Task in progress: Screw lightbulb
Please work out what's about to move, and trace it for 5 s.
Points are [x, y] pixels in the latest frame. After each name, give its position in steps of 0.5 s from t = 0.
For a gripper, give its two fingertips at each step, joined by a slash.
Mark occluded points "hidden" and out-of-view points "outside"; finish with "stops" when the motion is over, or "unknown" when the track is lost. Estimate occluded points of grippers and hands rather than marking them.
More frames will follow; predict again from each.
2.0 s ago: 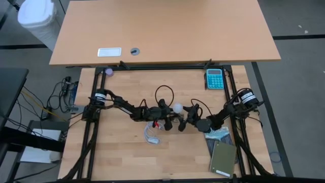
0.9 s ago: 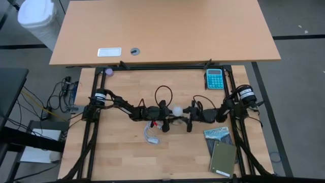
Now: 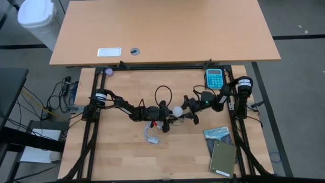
robot's right gripper: [178, 116]/[176, 111] [180, 119]/[180, 111] [174, 117]/[179, 109] [174, 115]/[178, 110] [175, 115]/[178, 111] [175, 119]/[175, 114] [178, 118]/[175, 114] [177, 118]/[175, 112] [184, 117]/[184, 108] [186, 120]/[188, 111] [185, 124]/[187, 115]

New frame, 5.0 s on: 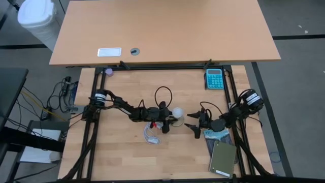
robot's right gripper: [185, 124]/[187, 115] [182, 126]/[185, 117] [181, 124]/[185, 116] [178, 123]/[183, 115] [175, 117]/[179, 112] [175, 116]/[178, 112] [176, 120]/[176, 116] [179, 121]/[177, 117] [178, 118]/[176, 112] [177, 118]/[178, 111] [173, 114]/[177, 108]

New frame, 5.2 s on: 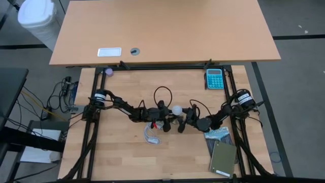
coiled white power cord: [153, 133] [153, 133] [153, 133] [153, 137] stops
robot's right gripper: [173, 114]/[177, 108] [173, 114]/[177, 108] [173, 114]/[175, 110] [174, 121]/[174, 115] [174, 119]/[173, 113] [172, 115]/[174, 107] [172, 115]/[174, 107] [172, 115]/[174, 107] [174, 115]/[178, 108] [175, 111]/[180, 105] [178, 116]/[182, 110]

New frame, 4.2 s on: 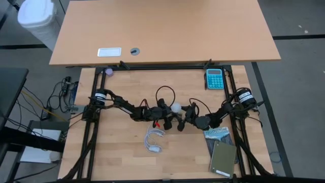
robot's right gripper: [173, 114]/[177, 107] [179, 110]/[185, 104] [175, 114]/[178, 108] [180, 110]/[184, 104] [175, 114]/[179, 108] [185, 107]/[190, 102] [179, 112]/[182, 106] [172, 110]/[175, 104] [171, 110]/[174, 104] [171, 110]/[174, 104] [171, 110]/[173, 106]

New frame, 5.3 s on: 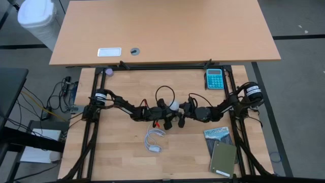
white lightbulb: [174, 106] [182, 107] [188, 107] [189, 108] [191, 109] [190, 112] [190, 119] [191, 121] [191, 122] [191, 118] [192, 112]
robot's left gripper: [175, 109]/[177, 115] [174, 109]/[176, 115] [172, 107]/[175, 112] [171, 106]/[173, 112] [170, 106]/[173, 113] [167, 104]/[170, 114] [161, 109]/[161, 121] [148, 119]/[147, 131] [139, 121]/[136, 132] stops
robot's right gripper: [171, 109]/[173, 105] [179, 106]/[181, 102] [187, 112]/[189, 109] [192, 114]/[195, 111] [193, 115]/[197, 111] [192, 113]/[196, 107] [196, 111]/[199, 103] [198, 119]/[200, 112] [200, 121]/[202, 114] [200, 127]/[200, 119] [202, 129]/[201, 121]

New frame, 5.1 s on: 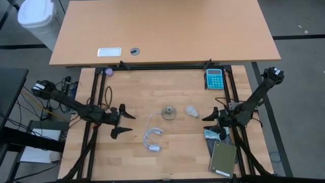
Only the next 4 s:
white lightbulb: [192, 111] [192, 112] [191, 117] stops
robot's left gripper: [136, 119]/[133, 130] [132, 118]/[129, 129] [129, 117]/[126, 127] [128, 116]/[125, 127] [127, 115]/[124, 126] stops
robot's right gripper: [204, 127]/[202, 120] [206, 119]/[204, 113] [202, 106]/[204, 100] [209, 84]/[213, 82] [217, 75]/[222, 75] stops

